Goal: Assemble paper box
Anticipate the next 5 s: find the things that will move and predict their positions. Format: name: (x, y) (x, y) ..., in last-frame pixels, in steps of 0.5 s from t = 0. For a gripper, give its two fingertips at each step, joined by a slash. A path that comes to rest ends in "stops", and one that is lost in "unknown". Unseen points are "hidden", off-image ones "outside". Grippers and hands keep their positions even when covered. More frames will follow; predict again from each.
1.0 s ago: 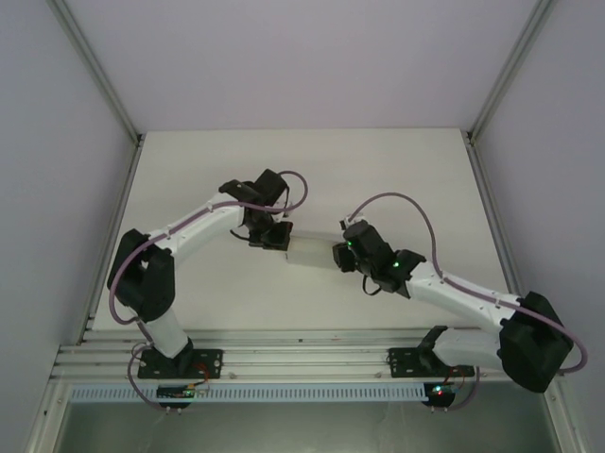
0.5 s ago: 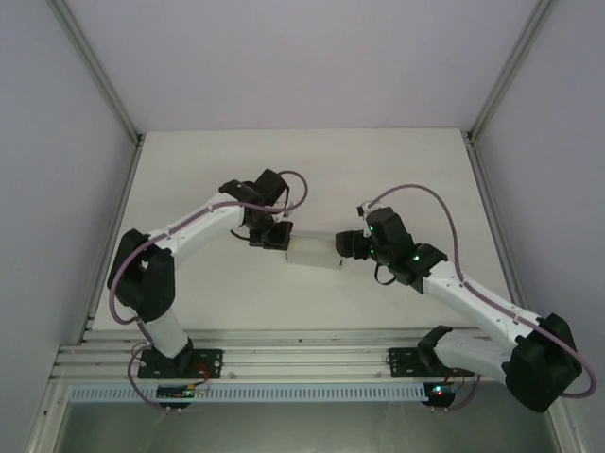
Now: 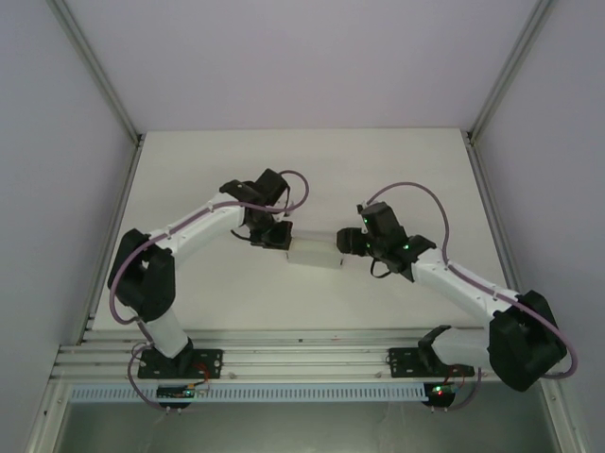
robot's left gripper: (285, 246)/(287, 246) (277, 227)/(295, 230) (275, 231)/(294, 230) (289, 240)/(293, 239) (291, 239)/(291, 239) (291, 236)/(296, 236) (278, 221)/(304, 222) (219, 208)/(250, 204) (203, 212)/(236, 207) stops
robot's right gripper: (342, 234)/(361, 234) (341, 236)/(357, 237) (341, 237)/(356, 238) (340, 239)/(351, 240) (344, 239)/(345, 239) (342, 237)/(349, 237) (336, 233)/(355, 233) (318, 226)/(343, 210) (308, 250)/(319, 220) (313, 259)/(316, 232) (316, 248)/(317, 236)

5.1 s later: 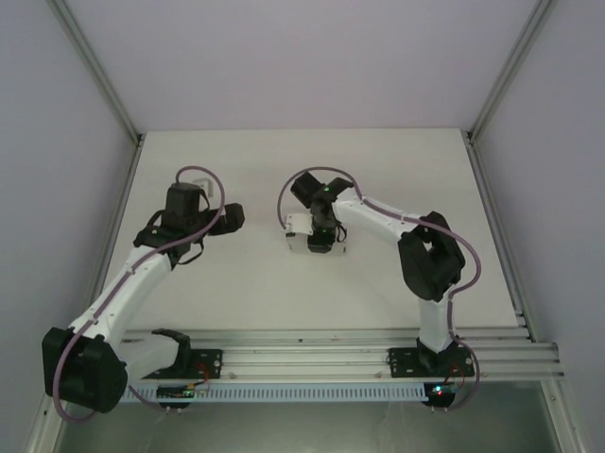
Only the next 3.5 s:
white paper box: (317, 239) (314, 215) (312, 214) (311, 223) stops
robot's left gripper: (204, 214)/(237, 209) (201, 217)/(234, 211) (201, 220)/(233, 214) (201, 222)/(233, 216) (189, 213)/(223, 208) (167, 228)/(202, 225) (170, 223)/(203, 221) (165, 212)/(197, 208)
robot's right gripper: (317, 244)/(318, 232) (313, 210)/(313, 197) (310, 212)/(310, 199) (311, 249)/(312, 218) (320, 230)/(337, 197) (388, 222)/(420, 214) (397, 225)/(428, 224) (398, 211)/(429, 211)

